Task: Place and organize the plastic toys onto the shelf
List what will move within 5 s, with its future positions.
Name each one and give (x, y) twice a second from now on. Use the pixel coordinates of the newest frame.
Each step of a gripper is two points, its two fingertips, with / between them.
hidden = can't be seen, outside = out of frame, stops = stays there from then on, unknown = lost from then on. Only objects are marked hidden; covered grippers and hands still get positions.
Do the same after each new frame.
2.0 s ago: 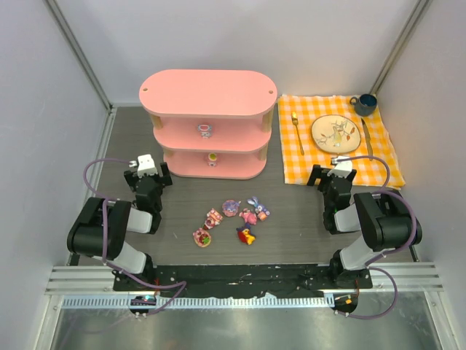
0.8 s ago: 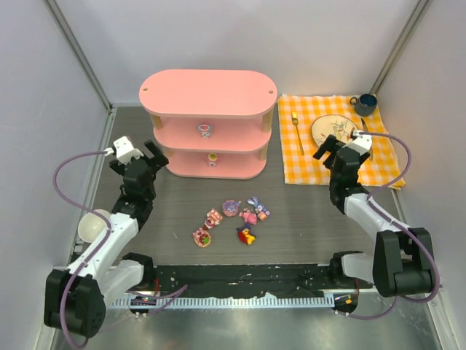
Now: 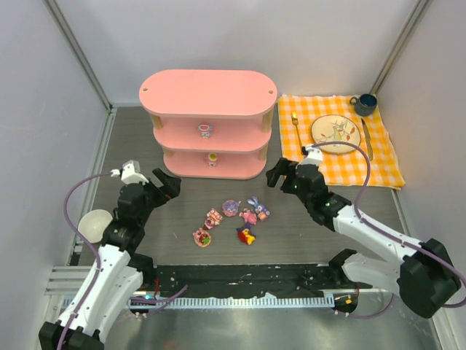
purple bunny toy on pink donut: (231, 208) (231, 208) (231, 208) (231, 208) (230, 208) (231, 209) (229, 213) (227, 200) (218, 165) (206, 129) (205, 98)
robot's left gripper: (159, 188)/(179, 179) (161, 193)/(182, 185) stops
robot's right gripper: (269, 172)/(291, 177) (253, 210)/(272, 202) (242, 216)/(257, 200) (233, 211)/(247, 195) (231, 208)/(238, 200) (232, 207)/(235, 203) (232, 204)/(233, 202) (230, 188)/(232, 186) (223, 151)/(224, 148) (212, 113)/(214, 109) (208, 80)/(210, 77)

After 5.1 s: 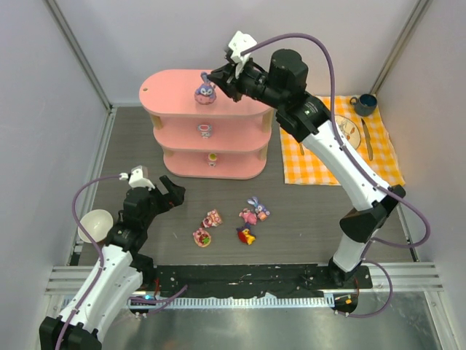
robot's right gripper: (208, 76)/(210, 73) (202, 74)/(203, 71) (202, 78)/(203, 75) (204, 76)/(206, 74) (204, 77)/(206, 73) (205, 76)/(206, 74) (208, 76)/(210, 74) (209, 74)/(211, 72) (207, 76)/(209, 73) (201, 81)/(211, 67) (224, 81)/(239, 65)

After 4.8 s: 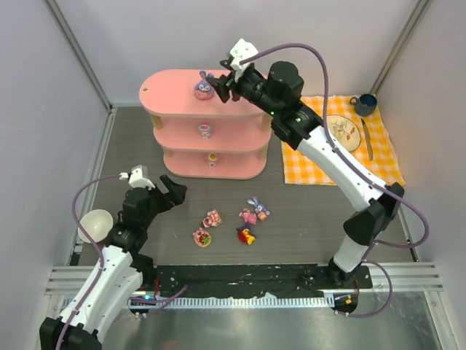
purple bunny toy with cake: (259, 209) (259, 209) (259, 209) (259, 209) (259, 209) (259, 209) (259, 209) (258, 210) (259, 199) (266, 132) (244, 88)
robot's right gripper: (207, 78)/(220, 62) (243, 146)/(261, 132) (255, 222)/(269, 214) (258, 227)/(270, 223) (267, 209)/(282, 208) (257, 207)/(270, 203) (257, 208)/(268, 203) (258, 210)/(262, 208) (259, 201)/(264, 198) (266, 126)/(271, 121) (242, 86)/(248, 81)

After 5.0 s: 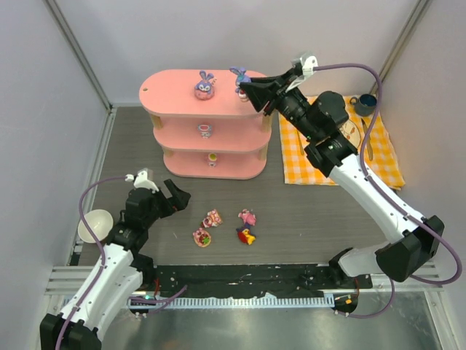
purple bunny toy with cake: (242, 84) (246, 71) (243, 76) (242, 82) (240, 86) (239, 88) stops
robot's right gripper: (244, 82)/(250, 78) (247, 70)/(252, 66) (244, 75)/(249, 72) (242, 82)/(247, 79) (240, 85)/(245, 82) (240, 87)/(245, 84) (241, 87)/(245, 84) (240, 87)/(247, 83) (239, 88)/(249, 82) (239, 91)/(255, 82) (259, 95)/(280, 84)

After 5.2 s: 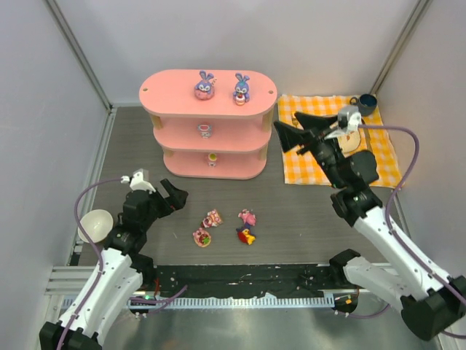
pink cake-slice toy: (212, 219) (212, 219) (212, 219) (211, 219) (208, 218) (200, 204) stops
robot's left gripper: (166, 200)/(186, 192) (165, 204)/(184, 196) (165, 207)/(184, 198) (166, 207)/(185, 198) (166, 208)/(185, 199) (167, 208)/(186, 199) (171, 206)/(189, 197) (175, 203)/(194, 194) (184, 196)/(200, 191) (191, 209)/(202, 206) (191, 209)/(200, 206)
robot's right gripper: (277, 121)/(296, 112) (243, 210)/(260, 200) (215, 218)/(234, 210) (206, 223)/(222, 216) (209, 223)/(219, 218) (216, 222)/(216, 222) (220, 222)/(222, 222) (224, 207)/(227, 206) (234, 209)/(238, 209) (237, 211)/(241, 210) (238, 213)/(243, 212)

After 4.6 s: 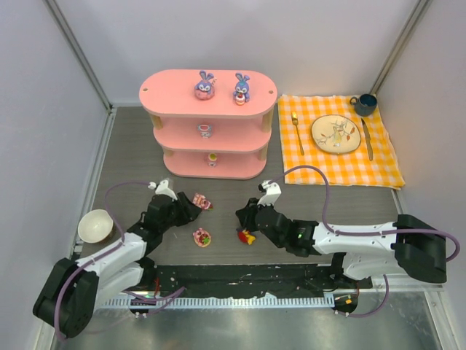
pink cake-slice toy: (202, 202) (202, 203) (202, 203) (202, 205) (204, 211) (205, 215) stops
robot's left gripper: (191, 211)/(200, 208) (186, 208)/(201, 202) (188, 186)/(205, 182) (193, 188)/(203, 186) (194, 203)/(198, 202) (188, 208)/(202, 203) (192, 207)/(209, 203) (199, 185)/(218, 184) (203, 189)/(222, 192) (191, 204)/(212, 206) (190, 205)/(210, 207)
robot's right gripper: (237, 212)/(242, 211) (238, 213)/(242, 212) (221, 220)/(224, 219) (220, 218)/(223, 217) (222, 224)/(225, 222) (216, 223)/(221, 222) (214, 213)/(220, 212) (236, 209)/(242, 209) (257, 207)/(264, 207) (261, 212)/(268, 212) (260, 213)/(267, 213)

